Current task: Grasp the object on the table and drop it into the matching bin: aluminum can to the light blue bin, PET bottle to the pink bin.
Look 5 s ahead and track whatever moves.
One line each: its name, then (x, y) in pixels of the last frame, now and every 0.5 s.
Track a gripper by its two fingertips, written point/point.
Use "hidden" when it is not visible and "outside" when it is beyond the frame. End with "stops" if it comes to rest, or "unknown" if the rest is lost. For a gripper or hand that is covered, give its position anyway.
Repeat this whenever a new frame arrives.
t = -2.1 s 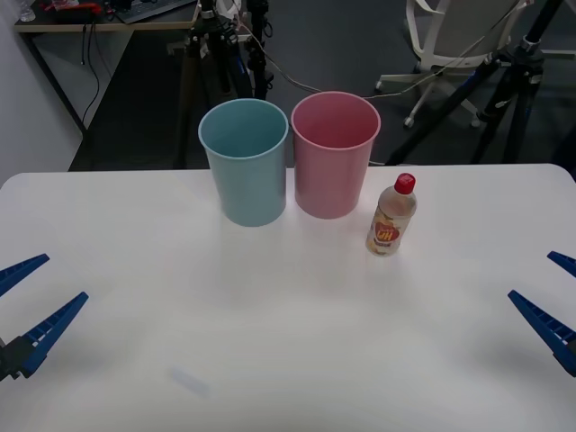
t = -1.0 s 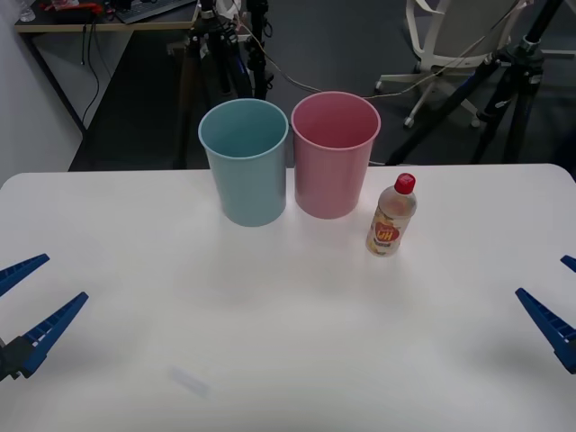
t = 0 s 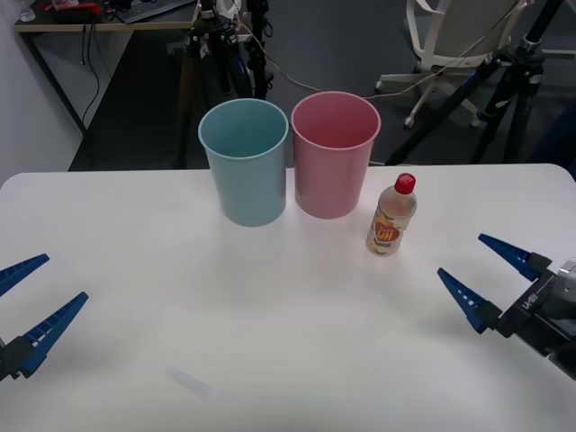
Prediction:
PET bottle with red cap: (392, 218) (392, 218) (392, 218) (392, 218) (392, 218) (392, 218) (392, 218) (392, 218) (391, 218) (394, 219) (410, 229)
robot's right gripper: (444, 269)/(482, 239) (419, 253)/(456, 227) (398, 240)/(435, 216) (386, 233)/(423, 209) (375, 229)/(413, 206) (364, 223)/(402, 201) (360, 219)/(399, 198) (359, 218)/(399, 197) (369, 212)/(393, 199) (380, 207)/(389, 203) (395, 218)/(404, 213)

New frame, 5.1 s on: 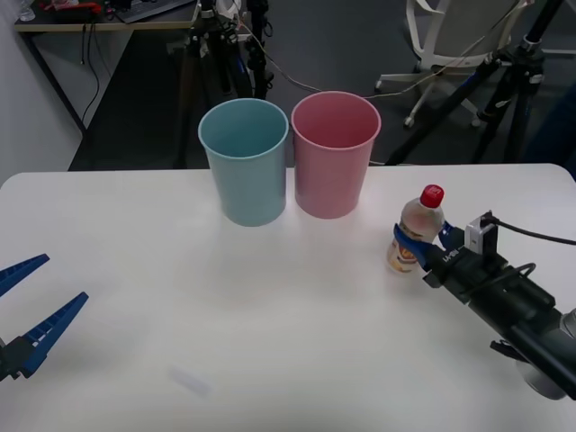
PET bottle with red cap: (416, 232) (436, 224) (453, 210) (436, 156) (398, 95) (364, 77) (351, 108) (338, 138) (334, 153) (338, 150) (338, 150)
robot's right gripper: (401, 220)/(410, 214) (426, 221)/(436, 214) (435, 202)/(444, 194) (417, 147)/(426, 140) (378, 77)/(388, 72) (340, 46)/(350, 43) (330, 44)/(340, 40) (325, 47)/(342, 39) (311, 53)/(354, 34) (311, 55)/(354, 35) (348, 73)/(391, 49)

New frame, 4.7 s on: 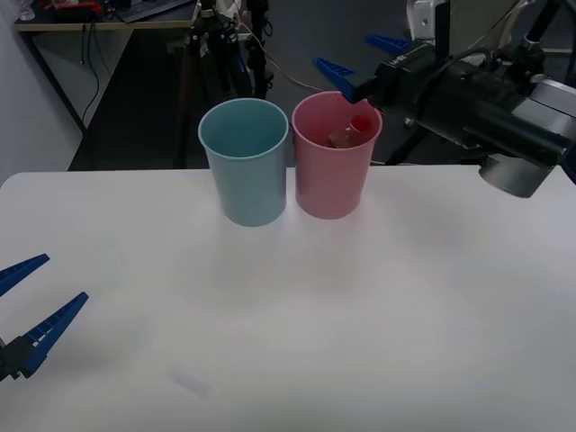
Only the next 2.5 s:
robot's right gripper: (321, 60)/(364, 39) (362, 82)/(405, 56) (393, 117)/(438, 87) (416, 160)/(458, 135) (430, 206)/(473, 179) (429, 247)/(470, 215)

